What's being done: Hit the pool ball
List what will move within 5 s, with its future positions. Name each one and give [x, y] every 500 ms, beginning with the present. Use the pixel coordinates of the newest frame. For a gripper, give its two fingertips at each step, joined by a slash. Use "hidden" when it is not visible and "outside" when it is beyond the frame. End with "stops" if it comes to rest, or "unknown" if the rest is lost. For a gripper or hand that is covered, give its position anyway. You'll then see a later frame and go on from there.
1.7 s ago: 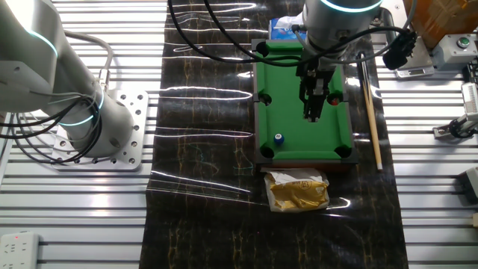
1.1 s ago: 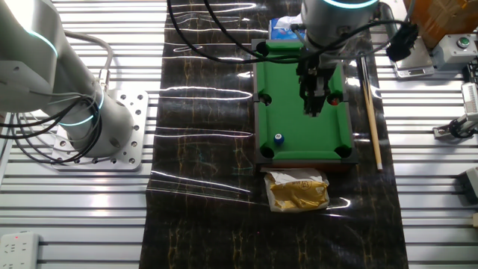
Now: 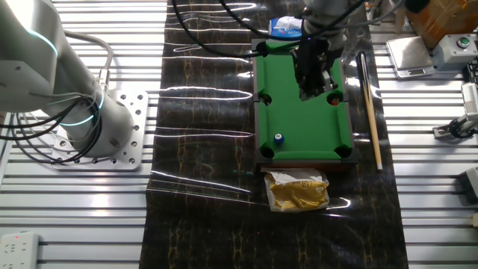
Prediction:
gripper: [304, 98]/[305, 99] [305, 98]/[305, 98] [303, 96]/[305, 99] [301, 91]/[308, 105] [301, 91]/[307, 105] [303, 94]/[306, 102] [301, 90]/[307, 104] [302, 90]/[309, 104] [302, 90]/[308, 104] [302, 90]/[308, 104] [336, 82]/[343, 96]

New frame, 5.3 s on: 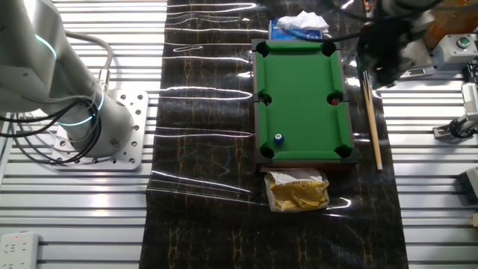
wooden pool cue with black handle: [370, 111] [370, 111] [370, 111] [370, 111] [370, 111] [370, 111] [370, 111] [370, 111] [371, 110] [375, 104] [382, 91]
gripper: [361, 73]/[371, 87] [366, 69]/[380, 79] [372, 68]/[388, 73] [384, 68]/[401, 69] [382, 76]/[398, 75] [371, 83]/[385, 83] [363, 86]/[377, 86] [357, 87]/[371, 88] [354, 89]/[366, 90] [366, 81]/[372, 81] [377, 63]/[383, 64]

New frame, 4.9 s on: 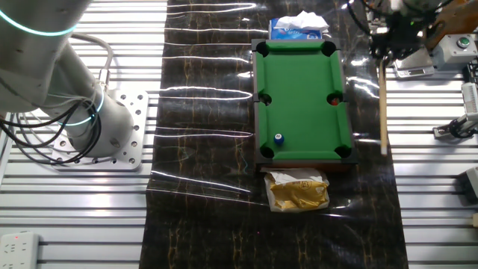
wooden pool cue with black handle: [382, 93] [379, 81] [372, 73] [366, 68] [362, 65] [358, 68] [356, 71] [342, 78] [339, 82] [326, 92] [326, 92]
blue pool ball: [279, 139] [279, 139] [279, 139] [279, 139] [279, 139] [279, 139] [279, 139] [279, 139] [279, 139] [268, 154] [267, 154]
gripper: [375, 69]/[381, 69] [379, 57]/[386, 58] [380, 47]/[386, 49] [380, 42]/[386, 45] [380, 40]/[385, 43] [373, 47]/[379, 50] [372, 52]/[376, 55] [360, 60]/[364, 64] [357, 63]/[361, 67] [344, 72]/[349, 75] [343, 73]/[347, 76]

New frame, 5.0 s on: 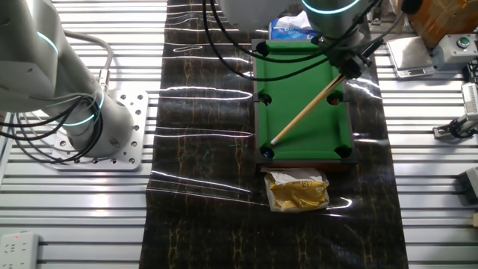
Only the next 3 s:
wooden pool cue with black handle: [326, 92] [325, 92] [324, 90] [320, 95] [319, 99] [320, 105] [320, 108]
gripper: [343, 73]/[347, 76] [342, 73]/[347, 77] [341, 76]/[345, 80] [339, 80]/[343, 84] [337, 84]/[341, 88] [336, 82]/[343, 89] [332, 77]/[347, 92]

